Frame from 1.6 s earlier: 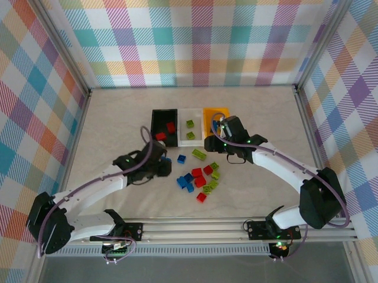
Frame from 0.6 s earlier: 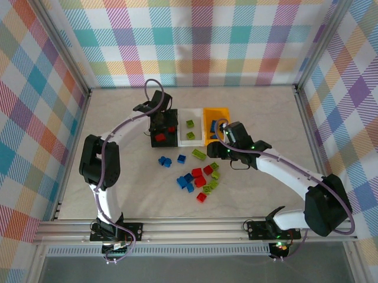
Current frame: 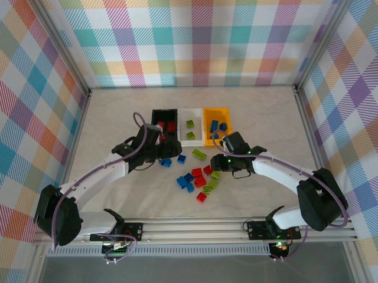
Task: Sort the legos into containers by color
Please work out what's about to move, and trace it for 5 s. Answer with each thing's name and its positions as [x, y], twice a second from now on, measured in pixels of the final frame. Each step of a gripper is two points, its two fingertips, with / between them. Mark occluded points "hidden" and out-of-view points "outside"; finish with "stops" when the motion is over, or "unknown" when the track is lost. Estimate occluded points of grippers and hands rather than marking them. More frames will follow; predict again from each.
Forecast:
green lego brick: [216, 175] hidden hidden hidden hidden [185, 127] stops
red lego brick: [208, 170] [205, 167] [203, 164] [191, 157] stops
robot's left gripper: [159, 152]/[178, 148] [154, 169]/[172, 162] [154, 170]/[172, 163] [154, 170]/[172, 163] [153, 171]/[171, 164] [161, 176]/[177, 173] [171, 182]/[187, 183] [174, 182]/[183, 182] [167, 186]/[178, 187] [177, 173]/[185, 174] [172, 172]/[189, 175]
robot's right gripper: [213, 165]/[222, 165] [210, 176]/[220, 175] [212, 176]/[217, 175] [210, 165]/[215, 165] [188, 129]/[193, 129] [191, 124]/[201, 124] [204, 144]/[214, 144] [206, 145]/[216, 144] [206, 145]/[216, 145] [211, 145]/[222, 145] [218, 152]/[229, 153]

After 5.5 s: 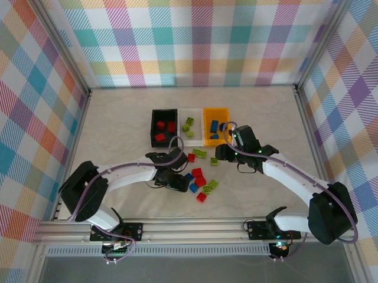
robot's left gripper: [167, 183]/[183, 187] [174, 181]/[181, 183] [191, 151]/[198, 152] [214, 123]/[222, 124] [204, 121]/[224, 122] [161, 159]/[181, 157] [147, 169]/[167, 165] [145, 170]/[165, 165] [144, 170]/[164, 165] [142, 175]/[162, 170] [143, 177]/[162, 172]
robot's right gripper: [218, 152]/[229, 153] [218, 151]/[229, 152] [219, 153]/[231, 153] [220, 153]/[231, 154] [218, 156]/[229, 156] [196, 168]/[206, 165] [191, 171]/[202, 168] [192, 173]/[202, 170] [192, 170]/[200, 167] [167, 135]/[174, 133] [160, 123]/[170, 121]

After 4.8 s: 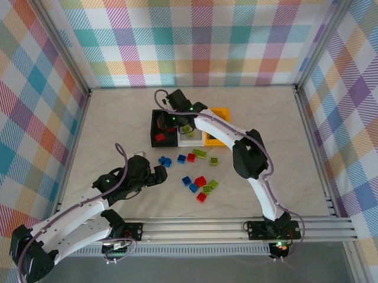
blue lego brick: [181, 159] [181, 159] [181, 159] [181, 159] hidden hidden hidden hidden hidden hidden [211, 130]
robot's left gripper: [143, 177]/[162, 172] [143, 178]/[163, 173] [159, 178]/[175, 176] [175, 166]/[188, 166] [174, 159]/[185, 162] [176, 159]/[185, 162] [178, 159]/[184, 161] [201, 142]/[207, 144] [216, 123]/[224, 124] [202, 126]/[222, 127] [163, 160]/[183, 157]
robot's right gripper: [161, 124]/[168, 122] [161, 123]/[172, 121] [181, 141]/[192, 138] [197, 152]/[208, 150] [205, 148]/[217, 147] [209, 146]/[220, 145] [210, 145]/[221, 144] [221, 146]/[232, 147] [223, 151]/[235, 152] [217, 158]/[229, 158] [209, 161]/[220, 161]

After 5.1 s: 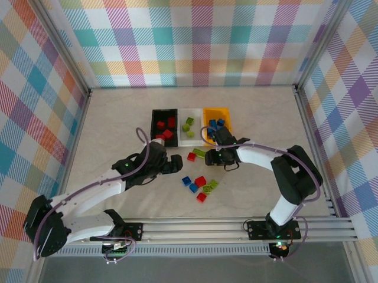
robot's left gripper: [158, 163]/[178, 160] [149, 170]/[169, 165] [148, 174]/[167, 169] [150, 177]/[170, 172] [167, 179]/[184, 177] [179, 176]/[193, 174] [178, 181]/[188, 180] [176, 181]/[183, 181] [205, 136]/[211, 135] [218, 120]/[227, 120] [213, 119]/[229, 120]
robot's right gripper: [208, 161]/[219, 161] [208, 159]/[214, 159] [186, 126]/[193, 126] [184, 119]/[195, 118] [196, 134]/[207, 133] [208, 143]/[220, 142] [214, 144]/[226, 143] [215, 145]/[227, 144] [221, 152]/[233, 152] [222, 155]/[234, 154] [221, 156]/[233, 156]

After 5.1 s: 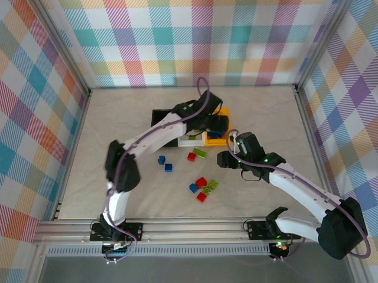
robot's left gripper: [205, 124]/[223, 125] [164, 160]/[185, 159] [152, 167]/[172, 163] [147, 168]/[167, 163] [146, 168]/[166, 164] [145, 169]/[165, 164] [143, 170]/[163, 165] [143, 169]/[163, 163] [153, 169]/[172, 164] [164, 171]/[182, 168] [189, 166]/[205, 171]
robot's right gripper: [219, 158]/[231, 158] [202, 179]/[211, 176] [188, 186]/[197, 182] [186, 191]/[194, 186] [186, 188]/[192, 184] [183, 191]/[192, 184] [185, 190]/[189, 187] [191, 169]/[195, 166] [212, 122]/[216, 123] [210, 119]/[221, 121] [219, 144]/[230, 145]

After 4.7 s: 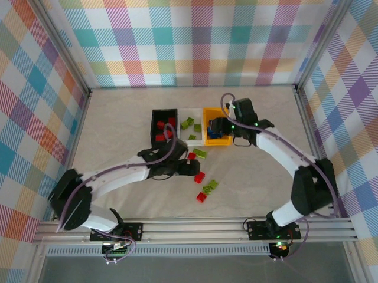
red lego brick: [199, 177] hidden hidden hidden hidden hidden hidden [171, 129] stops
robot's left gripper: [178, 168]/[196, 169] [191, 170]/[205, 176] [194, 174]/[200, 177] [164, 145]/[171, 145] [160, 126]/[171, 123] [159, 129]/[177, 122] [153, 160]/[170, 153] [152, 160]/[169, 152] [151, 160]/[168, 153] stops
robot's right gripper: [213, 126]/[224, 127] [221, 146]/[233, 147] [223, 143]/[235, 144] [223, 144]/[234, 146] [223, 148]/[234, 149] [214, 163]/[224, 163] [212, 193]/[220, 191] [214, 194]/[224, 191] [212, 187]/[221, 184] [210, 181]/[219, 178] [201, 160]/[207, 158]

